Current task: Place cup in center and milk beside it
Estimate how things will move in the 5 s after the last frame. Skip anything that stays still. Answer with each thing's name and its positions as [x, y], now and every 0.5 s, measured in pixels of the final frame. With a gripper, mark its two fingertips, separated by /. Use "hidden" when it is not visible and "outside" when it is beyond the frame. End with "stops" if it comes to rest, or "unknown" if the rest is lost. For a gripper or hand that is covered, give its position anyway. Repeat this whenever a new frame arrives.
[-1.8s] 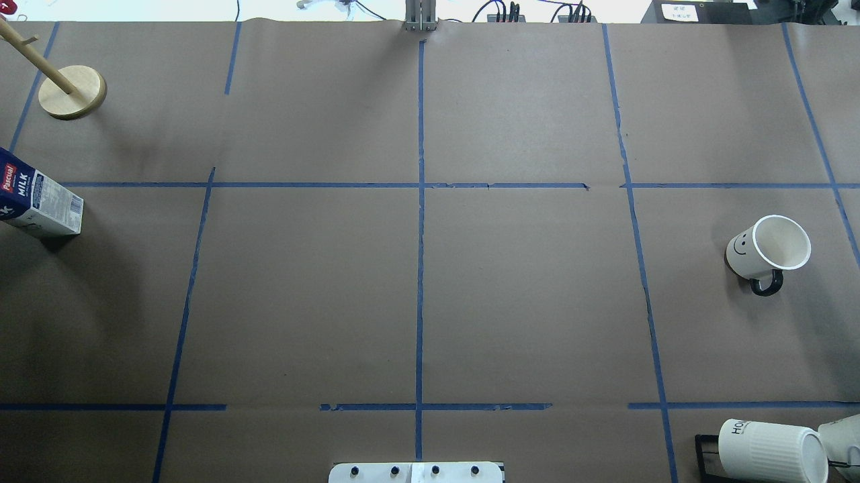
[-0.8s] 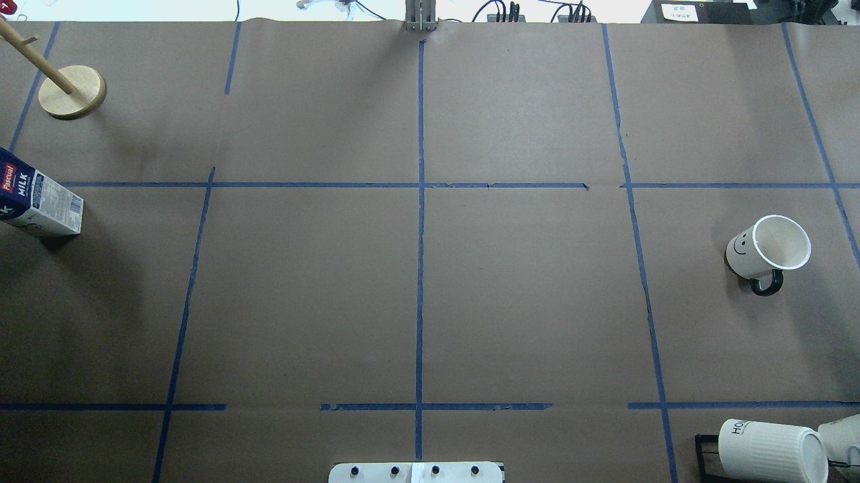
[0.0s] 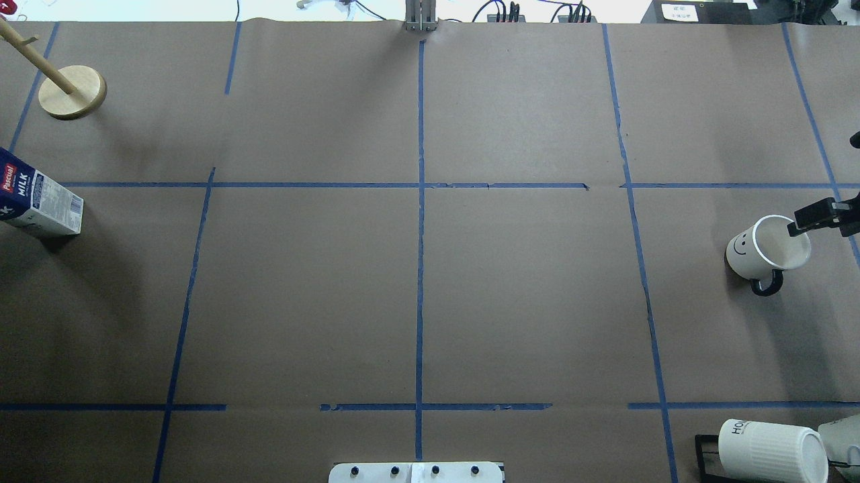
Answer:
white mug with black handle: [769, 250] [766, 250] [724, 230] [568, 196] [442, 194] [424, 204] stops
blue and white milk carton: [31, 196] [31, 196] [31, 196] [31, 196] [31, 196] [31, 196] [31, 196] [34, 191] [45, 176] [56, 161] [146, 135]
robot's left gripper: outside outside outside outside outside outside outside outside outside/[1, 172] outside/[16, 163] [121, 113]/[145, 110]
robot's right gripper: [792, 231]/[840, 231] [781, 248]/[818, 248] [763, 231]/[766, 231] [574, 193]/[577, 193] [458, 203]/[461, 203] [436, 215]/[443, 217] [477, 179]/[521, 193] [523, 175]/[572, 187] [525, 175]/[574, 188] [525, 175]/[574, 187] [538, 164]/[587, 177]

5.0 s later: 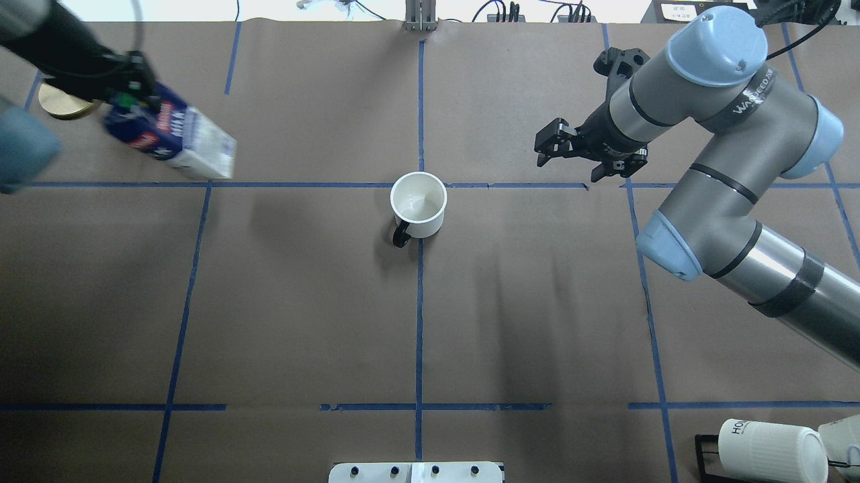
blue and white milk carton: [171, 131] [315, 178] [376, 199] [381, 193] stops
robot's left gripper: [137, 115]/[161, 113] [328, 164]/[352, 165] [362, 181]/[385, 181] [353, 178]/[393, 178] [343, 164]/[400, 164] [234, 103]/[294, 100] [30, 77]/[84, 86] outside outside outside outside
robot's right gripper: [539, 164]/[589, 177] [553, 164]/[603, 178] [558, 167]/[607, 180] [559, 167]/[608, 181] [563, 162]/[612, 176] [647, 138]/[697, 148] [783, 113]/[835, 119] outside outside outside outside

